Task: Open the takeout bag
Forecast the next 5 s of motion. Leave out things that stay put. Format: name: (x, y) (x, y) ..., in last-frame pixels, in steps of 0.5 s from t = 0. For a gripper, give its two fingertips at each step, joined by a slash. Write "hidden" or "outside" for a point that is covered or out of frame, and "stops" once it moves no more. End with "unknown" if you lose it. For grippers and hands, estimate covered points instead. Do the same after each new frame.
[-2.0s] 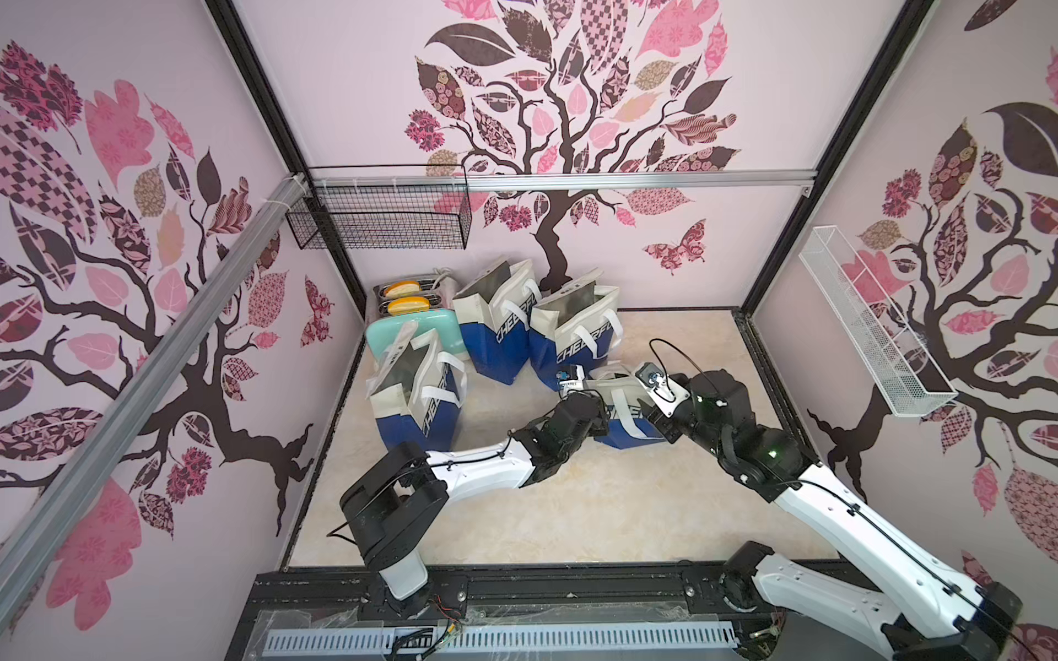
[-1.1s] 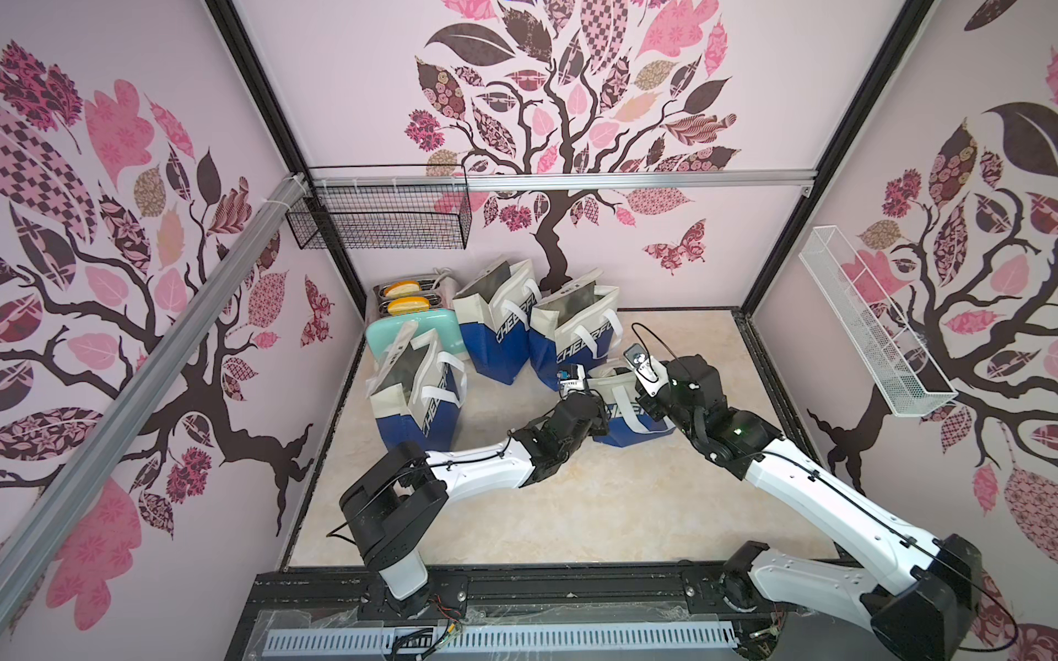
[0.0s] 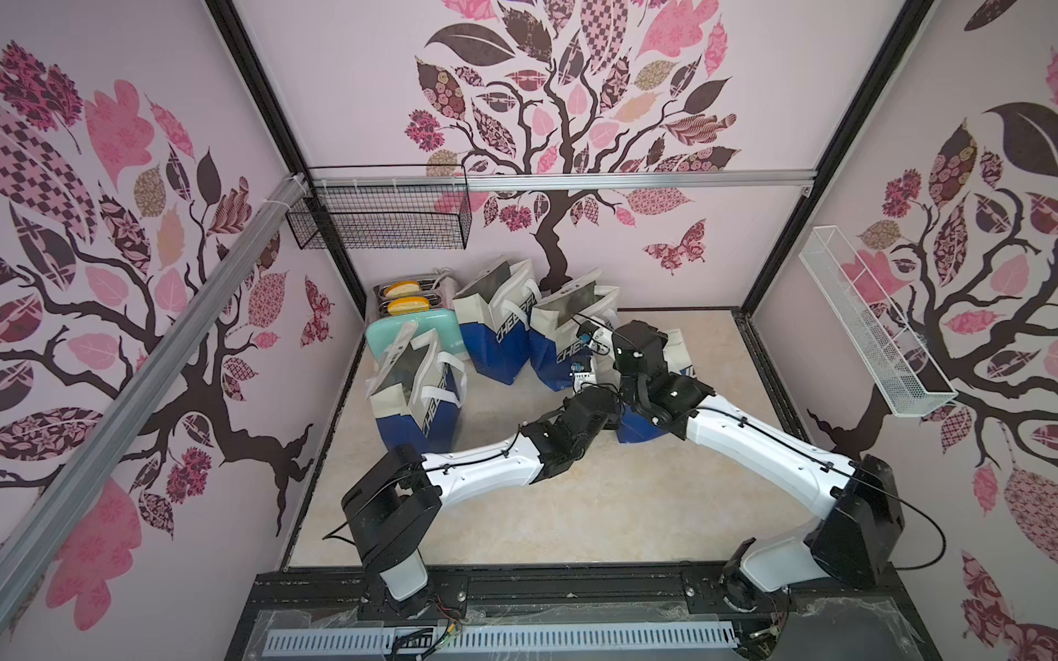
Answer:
blue and white takeout bag: (648, 385) (643, 387) (635, 415) (635, 415) (634, 415) (634, 415) (633, 415) (635, 417) (636, 419) (629, 410) (635, 396)
robot's left gripper: (607, 391)/(608, 391) (603, 391)/(604, 391) (598, 404)/(599, 404) stops
robot's right gripper: (642, 322)/(642, 322) (641, 312)/(641, 312) (647, 349)/(654, 340) (661, 371)/(680, 358) (649, 406)/(672, 385) (650, 398)/(673, 380) (654, 382)/(677, 367) (657, 377)/(661, 374) (668, 366)/(668, 366) (669, 336)/(669, 336) (659, 338)/(681, 318)

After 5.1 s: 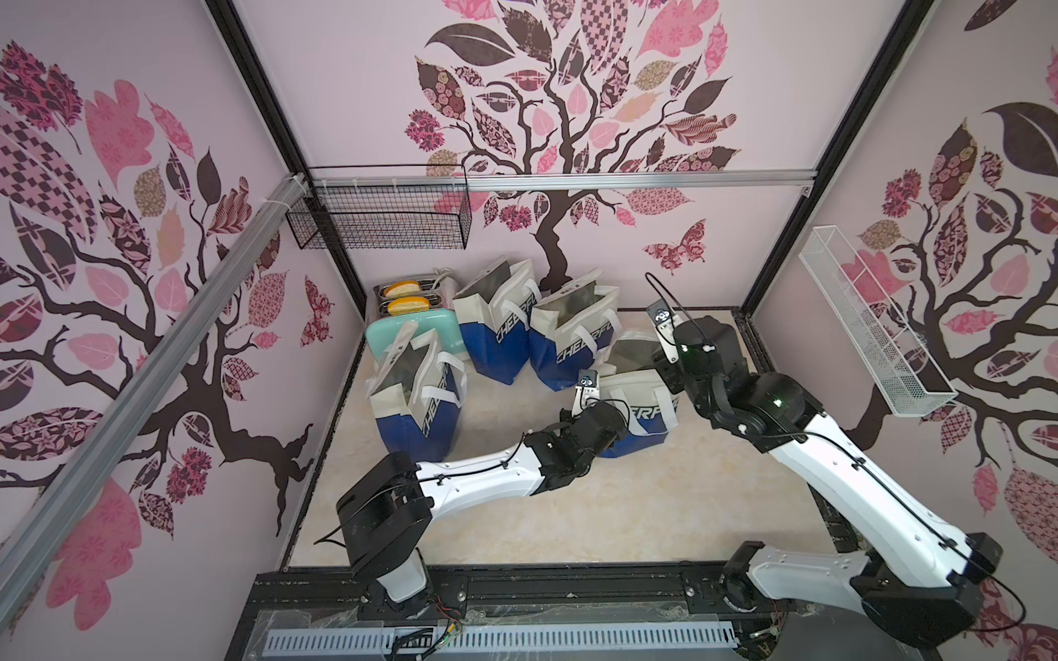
blue and white takeout bag: (417, 397) (417, 397) (417, 397) (417, 397) (412, 395) (394, 390) (398, 391) (407, 395) (410, 397) (411, 397) (431, 395)
robot's left gripper: (596, 404)/(597, 404) (609, 401)/(621, 402) (571, 405)/(604, 410) (494, 411)/(534, 419) (432, 406)/(469, 399) (441, 394)/(478, 391) (462, 390)/(495, 395) (409, 334)/(460, 347) (254, 345)/(302, 320) (279, 407)/(311, 381) (363, 424)/(387, 405)
robot's right gripper: (664, 345)/(688, 328) (704, 397)/(735, 390) (712, 410)/(754, 413) (737, 415)/(774, 435) (738, 400)/(784, 420) (723, 399)/(766, 416) (712, 392)/(755, 404) (720, 393)/(763, 407) (723, 393)/(767, 410) stops

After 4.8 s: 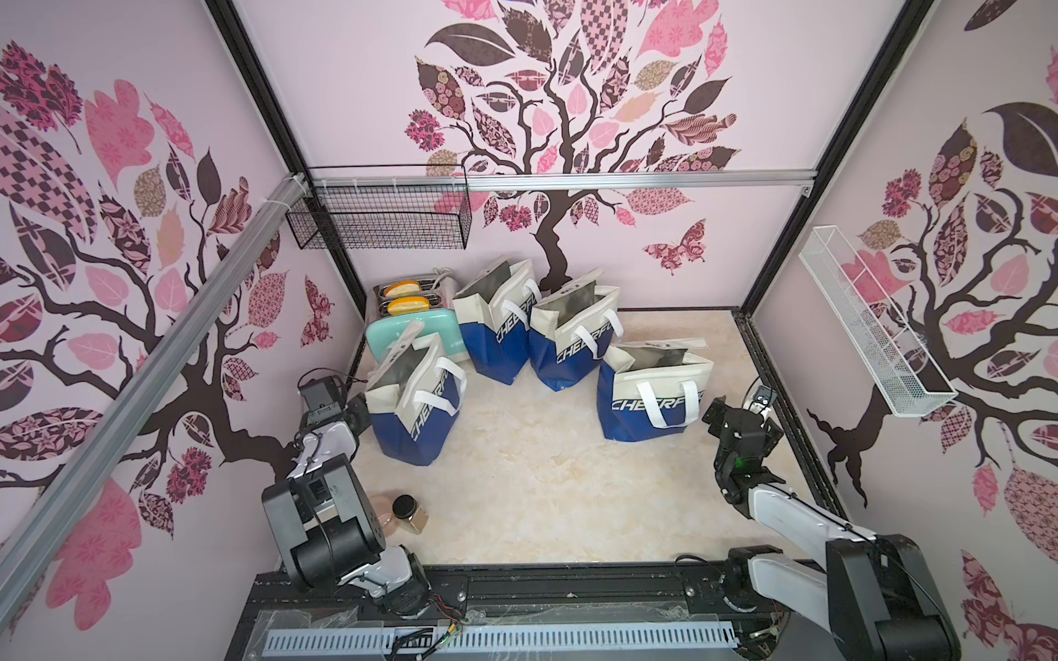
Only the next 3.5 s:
blue and white takeout bag: (651, 390) (651, 390) (650, 390) (645, 387) (639, 385) (634, 384) stops
blue and white takeout bag: (415, 397) (463, 393) (480, 391) (482, 390) stops
robot's left gripper: (342, 427)/(367, 405) (396, 428)/(417, 410) (415, 392)/(440, 383) (385, 387)/(412, 379) (414, 397)/(445, 394) (410, 397)/(443, 394) stops
robot's right gripper: (724, 399)/(768, 416) (724, 401)/(768, 418) (723, 399)/(767, 415) (700, 391)/(742, 398) (693, 385)/(734, 390) (682, 394)/(720, 396) stops

